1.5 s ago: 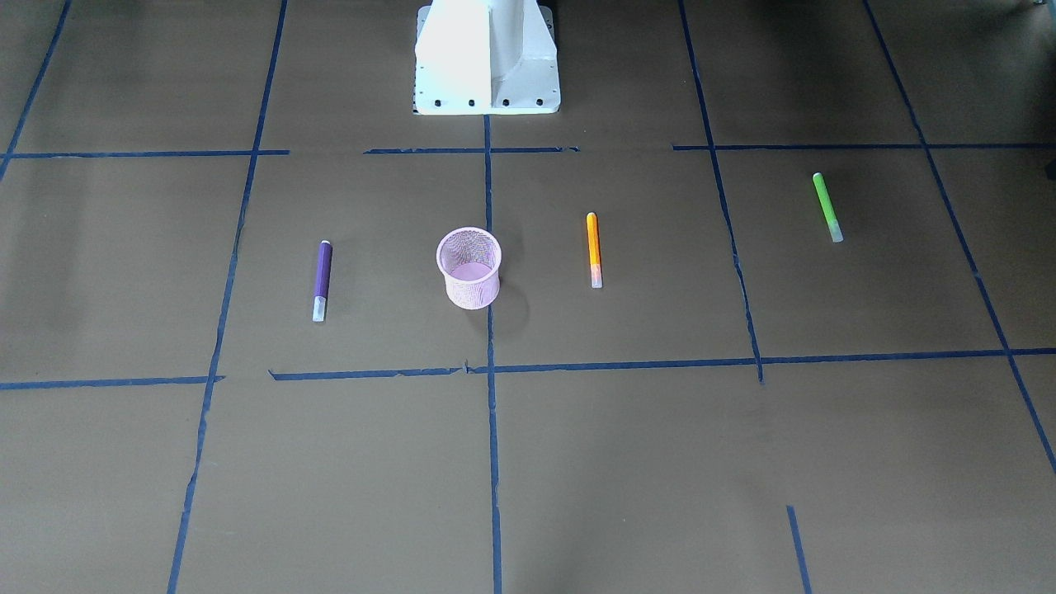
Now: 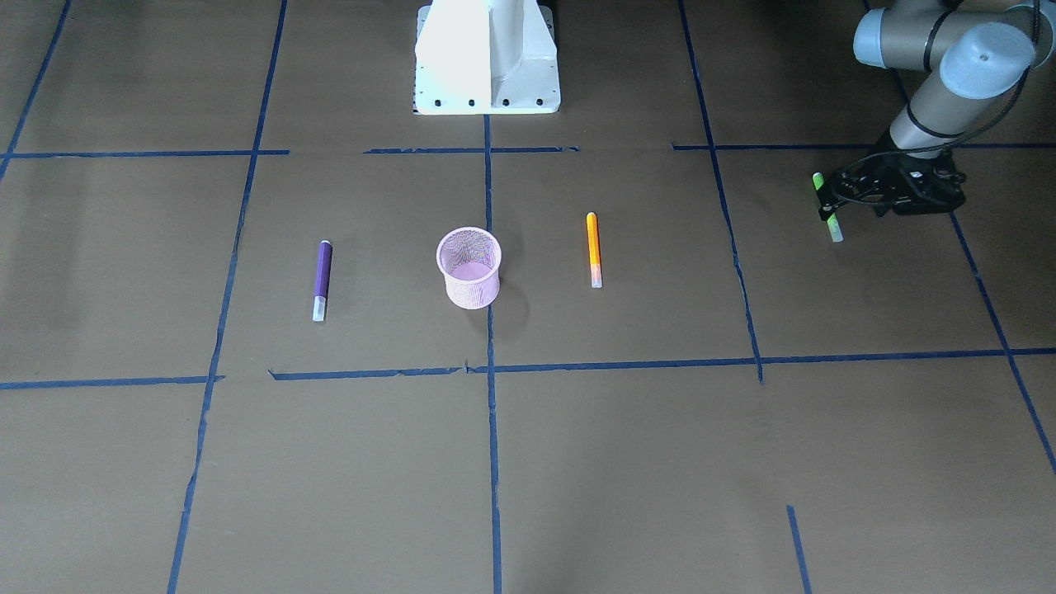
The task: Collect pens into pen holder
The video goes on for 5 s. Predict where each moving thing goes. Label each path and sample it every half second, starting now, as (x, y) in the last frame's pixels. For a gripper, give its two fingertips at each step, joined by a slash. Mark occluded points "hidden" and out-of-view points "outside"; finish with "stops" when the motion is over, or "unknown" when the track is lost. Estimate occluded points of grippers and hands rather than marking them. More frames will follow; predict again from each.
green pen: (827, 206) (827, 206) (827, 206) (827, 206) (781, 214) (735, 221) (689, 229) (570, 246) (480, 257) (469, 257) (469, 264)
robot's left gripper: (876, 212)/(825, 216) (863, 218)/(814, 220) (853, 221)/(815, 222) (835, 223)/(826, 223) (827, 223)/(817, 223) (772, 241)/(762, 238) (681, 247)/(670, 242) (553, 247)/(540, 243) (483, 275)/(471, 273) (474, 266)/(462, 264) (487, 261)/(444, 252)

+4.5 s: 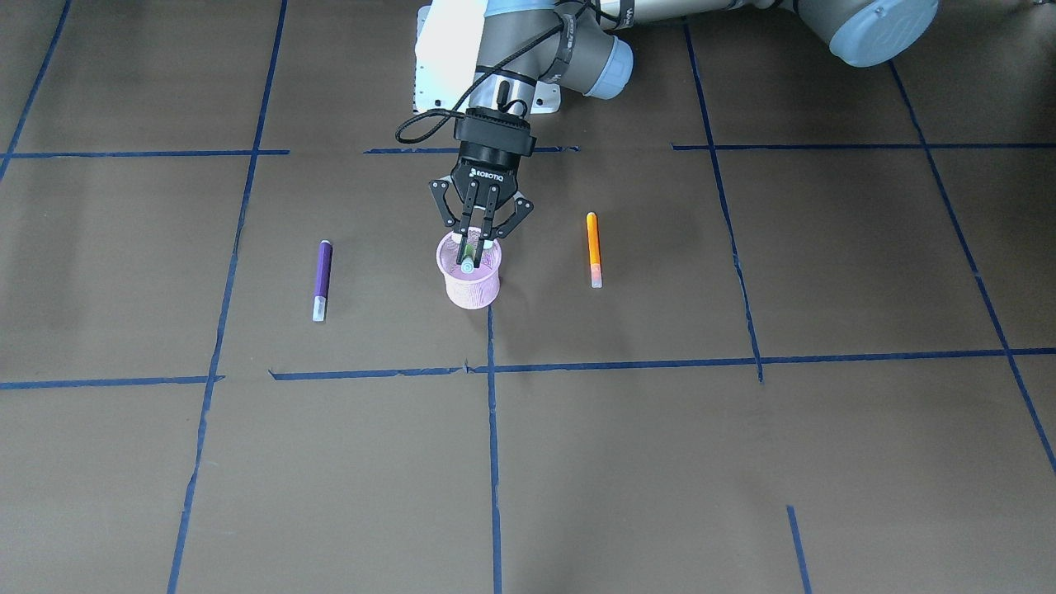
robot's left gripper: (474, 266)/(462, 264) (488, 261)/(443, 251) (504, 235)/(438, 217) (609, 206)/(545, 196) (684, 190)/(621, 180) (689, 188)/(625, 177) stops

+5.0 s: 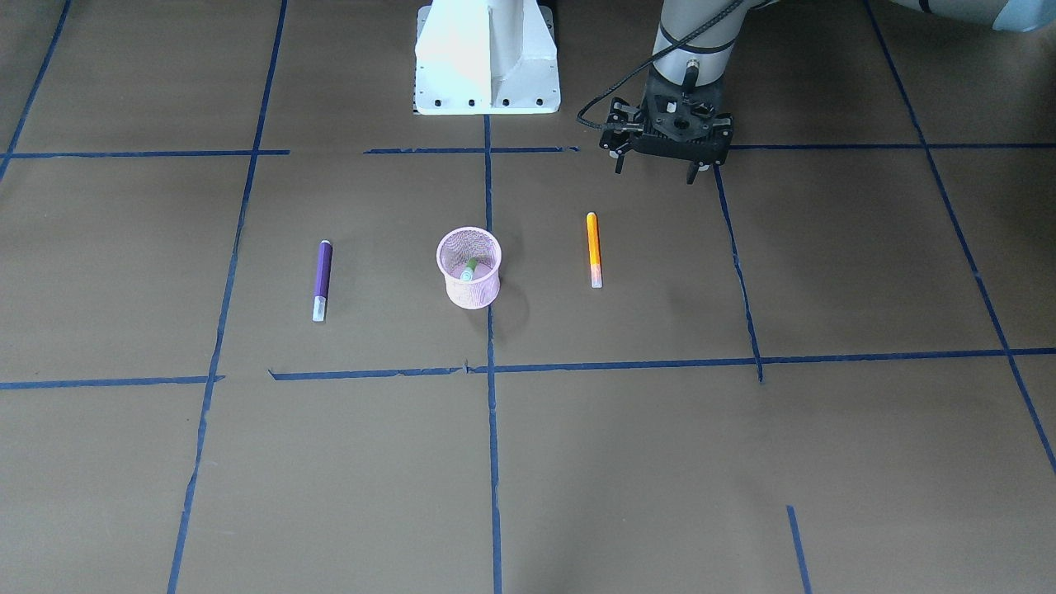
yellow pen: hidden hidden hidden hidden (140, 330) (315, 295) (404, 273) (443, 258) (461, 256) (468, 261) (474, 267)
robot's left gripper: (686, 180)/(622, 170) (685, 180)/(621, 170) (687, 180)/(622, 170) (702, 185)/(637, 177) (743, 191)/(677, 180) (753, 193)/(688, 182) (753, 194)/(688, 183) (752, 195)/(687, 183) (752, 195)/(686, 184) (747, 194)/(681, 185) (701, 214)/(640, 210)
robot's right gripper: outside outside outside outside (162, 320)/(148, 326) (337, 295)/(324, 299) (439, 252)/(427, 255) (460, 256)/(448, 258) (483, 251)/(461, 255) (490, 244)/(427, 257) (390, 258)/(318, 267)

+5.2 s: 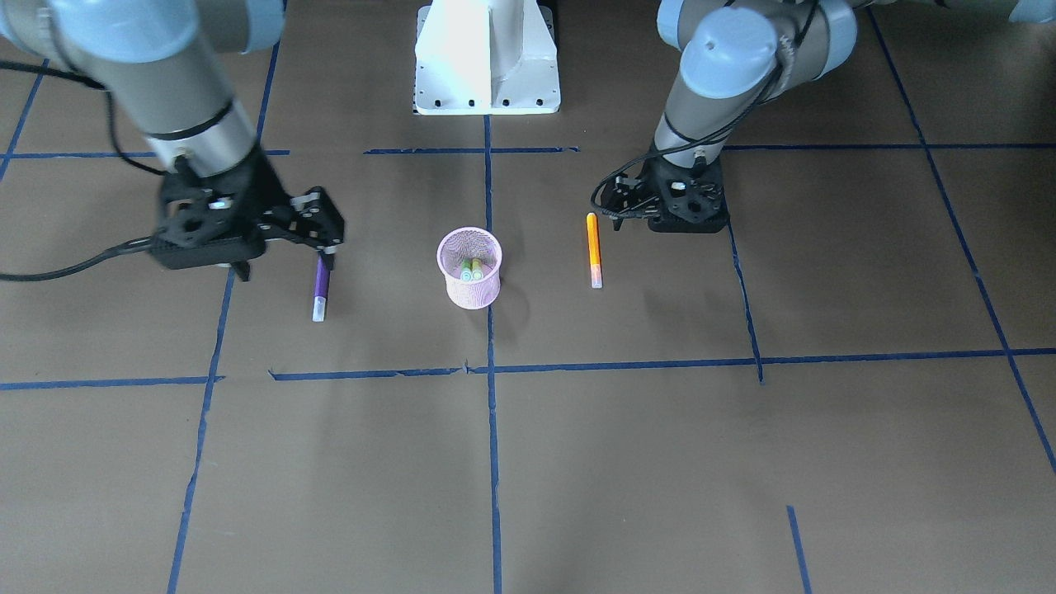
orange pen: (594, 249) (594, 249) (594, 249) (594, 249) (593, 250) (591, 252) (574, 267) (548, 276) (523, 267) (500, 248) (483, 238)
robot's left gripper: (679, 226)/(620, 225) (634, 252)/(580, 255) (624, 261)/(577, 263) (616, 262)/(582, 264) (608, 260)/(584, 261) (597, 260)/(588, 260) (585, 275)/(575, 276) (563, 290)/(552, 292) (515, 262)/(503, 263) (494, 242)/(482, 242) (496, 247)/(484, 247)
robot's right gripper: (332, 263)/(256, 274) (182, 274)/(99, 296) (157, 273)/(75, 297) stops

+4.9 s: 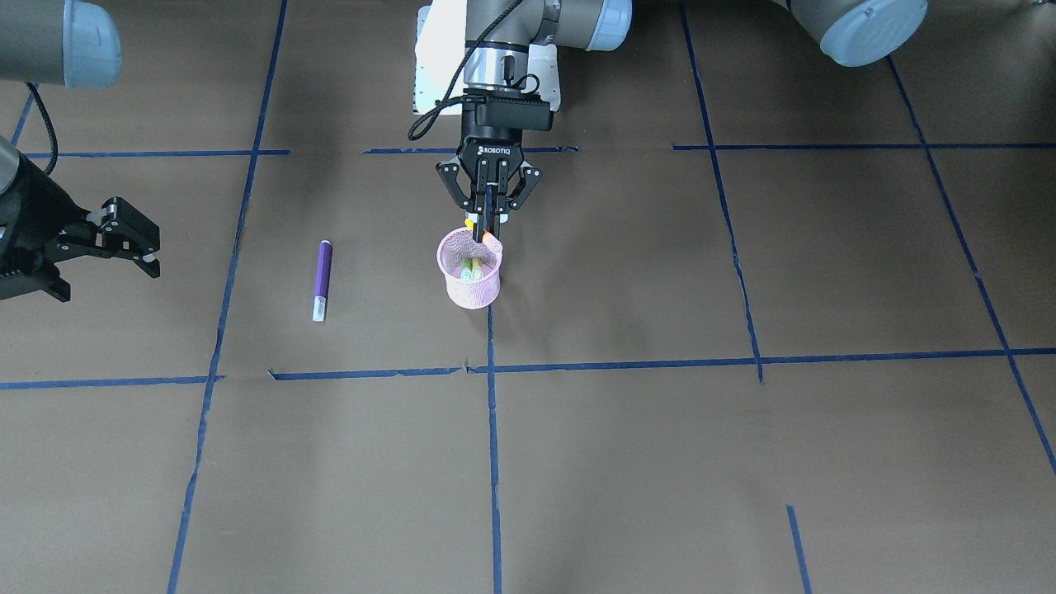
orange pen: (483, 234) (482, 246) (480, 258) stops
robot's left gripper: (493, 244)/(482, 244) (501, 257)/(489, 258) (496, 266)/(485, 267) (509, 252)/(457, 254) (514, 222)/(450, 219) (594, 227)/(532, 221) (641, 233)/(580, 221) stops
robot's right gripper: (155, 271)/(72, 294) (155, 271)/(72, 293) (155, 270)/(73, 293) (155, 271)/(73, 293) (179, 274)/(99, 293) (256, 287)/(185, 292) (318, 305)/(255, 307) (339, 303)/(288, 306) (340, 299)/(300, 302) (333, 299)/(312, 301) (334, 300)/(323, 301)

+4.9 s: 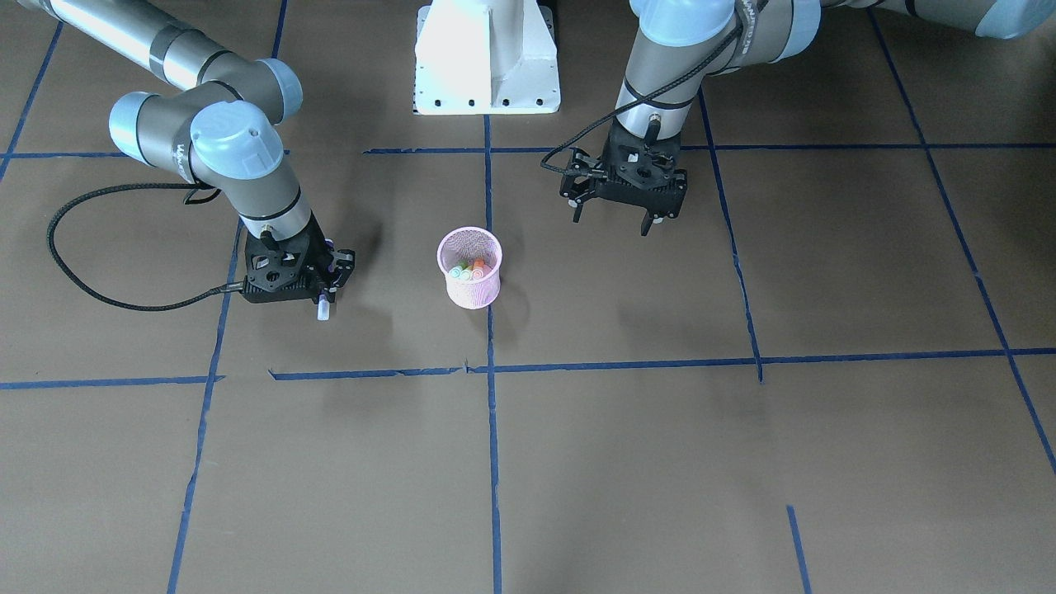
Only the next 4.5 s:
purple pen: (325, 280) (335, 293) (367, 283) (404, 267) (427, 260) (445, 257) (458, 257) stops
robot's left gripper: (640, 232)/(579, 219) (641, 232)/(580, 220) (641, 234)/(581, 223) (640, 235)/(579, 223) (640, 235)/(579, 223) (639, 235)/(578, 223) (639, 235)/(578, 223) (639, 234)/(578, 222) (645, 235)/(584, 224) (704, 243)/(640, 233)
robot's right gripper: (332, 299)/(322, 300) (332, 309)/(320, 310) (380, 291)/(367, 292) (420, 261)/(407, 262) (433, 262)/(421, 263) (448, 263)/(430, 264) (479, 254)/(422, 257) (451, 276)/(387, 273) (382, 278)/(312, 274) (263, 278)/(187, 287)

